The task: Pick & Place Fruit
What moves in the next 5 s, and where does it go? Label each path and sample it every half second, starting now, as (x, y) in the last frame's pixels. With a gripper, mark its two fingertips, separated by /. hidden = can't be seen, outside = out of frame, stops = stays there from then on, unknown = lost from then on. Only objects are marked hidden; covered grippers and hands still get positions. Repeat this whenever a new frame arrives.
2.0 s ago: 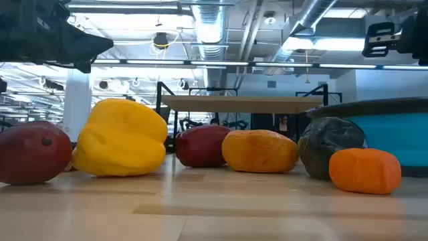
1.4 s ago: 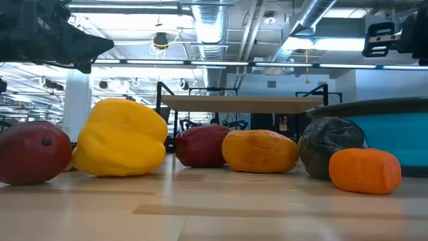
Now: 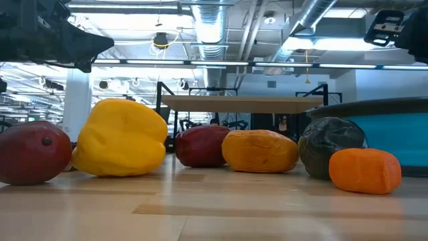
blue collapsible bowl: (401, 137) (401, 137) (401, 137) (401, 137) (401, 137) (401, 137) (396, 136) (391, 135) (300, 52) (213, 40) (208, 57)
glossy dark green fruit: (332, 149) (332, 149) (332, 149) (332, 149) (332, 149) (332, 149) (352, 149) (372, 149) (358, 149) stops
bright orange tangerine: (365, 171) (365, 171) (365, 171) (365, 171) (365, 171) (365, 171) (380, 174) (395, 177) stops
robot's right gripper: (426, 12)/(425, 12) outside outside outside (297, 56)/(297, 59) (325, 108)/(310, 118) (329, 131)/(316, 137) (329, 125)/(328, 126) (280, 66)/(279, 67) (232, 57)/(233, 58) (223, 73)/(224, 75)

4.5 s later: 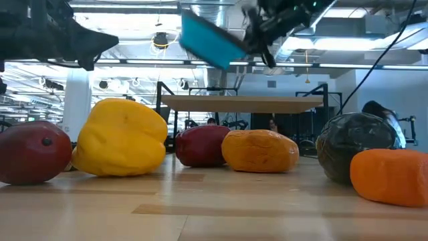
blue collapsible bowl: (213, 40) (208, 57) (204, 73) (205, 77) (207, 77) (200, 78) stops
robot's left gripper: (119, 41)/(119, 41) (119, 38)/(119, 38) (119, 38)/(119, 38) (119, 37)/(119, 37) (119, 37)/(119, 37) (119, 37)/(119, 37) (119, 37)/(119, 37) (120, 38)/(120, 38) (140, 79)/(140, 79) (161, 112)/(147, 105) (157, 150)/(140, 151)
robot's right gripper: (232, 57)/(233, 58) (223, 73)/(224, 75) (224, 75)/(227, 79) (224, 72)/(234, 85) (235, 65)/(244, 77) (224, 69)/(229, 77) (223, 67)/(230, 79) (243, 37)/(251, 46) (234, 33)/(236, 46) (205, 70)/(209, 79) (200, 71)/(204, 79)

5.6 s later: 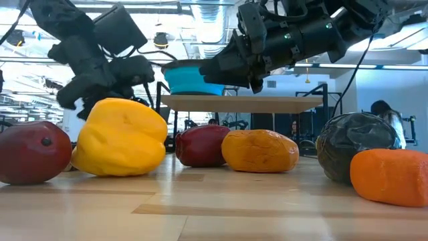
dark avocado: hidden hidden hidden (185, 68) (190, 49) (191, 45) (201, 30) (203, 24) (199, 48) hidden hidden
robot's left gripper: (146, 148)/(129, 149) (139, 152)/(125, 154) (179, 109)/(174, 100) (201, 68)/(201, 47) (204, 51)/(202, 27) (204, 49)/(202, 26) (192, 18)/outside (166, 4)/outside (154, 47)/(148, 28) stops
robot's right gripper: (199, 73)/(204, 80) (199, 72)/(203, 80) (200, 75)/(204, 81) (204, 69)/(216, 69) (182, 54)/(206, 50) (176, 51)/(198, 47) (186, 42)/(203, 34) (198, 19)/(206, 21) (201, 81)/(207, 81) (201, 83)/(209, 84) (196, 79)/(207, 81)

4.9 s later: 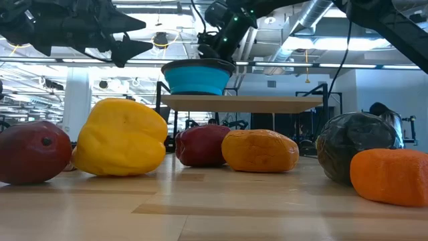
red-yellow apple: hidden hidden hidden hidden hidden (234, 92) (211, 61) (190, 58) (187, 59) (183, 60) (171, 66)
robot's left gripper: (153, 46)/(147, 27) (153, 46)/(147, 27) (152, 51)/(146, 33) (152, 51)/(145, 34) (152, 50)/(145, 33) (153, 55)/(146, 38) (166, 14)/outside (195, 37)/(162, 23) (199, 59)/(172, 62) (194, 56)/(172, 58) (188, 67)/(164, 66)
robot's right gripper: (198, 81)/(209, 83) (202, 25)/(210, 32) (244, 43)/(249, 54) (275, 125)/(262, 122) (264, 158)/(248, 149) (253, 147)/(252, 145) (195, 49)/(196, 69) (170, 58)/(166, 82) (170, 53)/(166, 76) (170, 52)/(166, 76) (199, 70)/(190, 110)

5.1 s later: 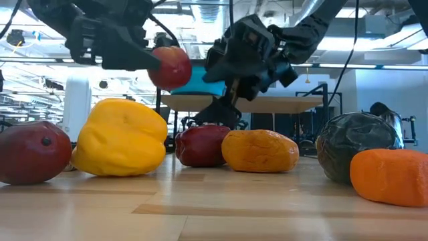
red-yellow apple: (169, 68) (183, 46) hidden hidden hidden hidden hidden hidden hidden hidden hidden
robot's left gripper: (186, 67)/(162, 65) (193, 26)/(195, 22) (184, 63)/(191, 62) (181, 70)/(188, 67) (178, 76)/(186, 72) (179, 74)/(188, 70) (176, 39)/(182, 32) (159, 30)/(154, 19) (158, 39)/(154, 27) stops
robot's right gripper: (203, 78)/(195, 117) (169, 95)/(182, 110) (167, 92)/(182, 106) (167, 92)/(182, 105) (167, 91)/(182, 105) (167, 91)/(182, 105) (169, 79)/(183, 92) (241, 69)/(243, 83) (254, 152)/(260, 155) (262, 156)/(264, 156) (189, 27)/(194, 38)

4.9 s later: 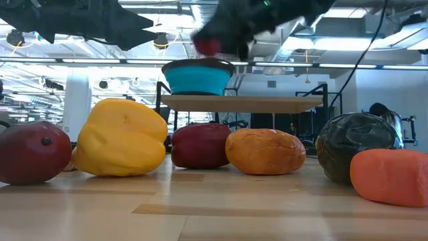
small red fruit: (207, 43) (207, 55) hidden hidden hidden hidden hidden hidden hidden hidden hidden
dark round fruit: hidden hidden hidden hidden hidden hidden hidden hidden hidden (169, 56) (190, 24)
robot's left gripper: (158, 36)/(154, 25) (158, 36)/(154, 25) (158, 36)/(154, 25) (158, 36)/(154, 24) (158, 36)/(154, 24) (157, 47)/(152, 35) (157, 47)/(152, 35) (157, 46)/(152, 34) (157, 43)/(149, 30) outside outside/(165, 13)
robot's right gripper: (192, 40)/(197, 52) (191, 46)/(199, 53) (201, 63)/(209, 69) (201, 66)/(210, 73) (197, 40)/(205, 47) (212, 64)/(216, 71) (222, 139)/(230, 134) (210, 154)/(217, 147) (189, 146)/(195, 147) (159, 20)/(152, 44) (189, 9)/(182, 31)

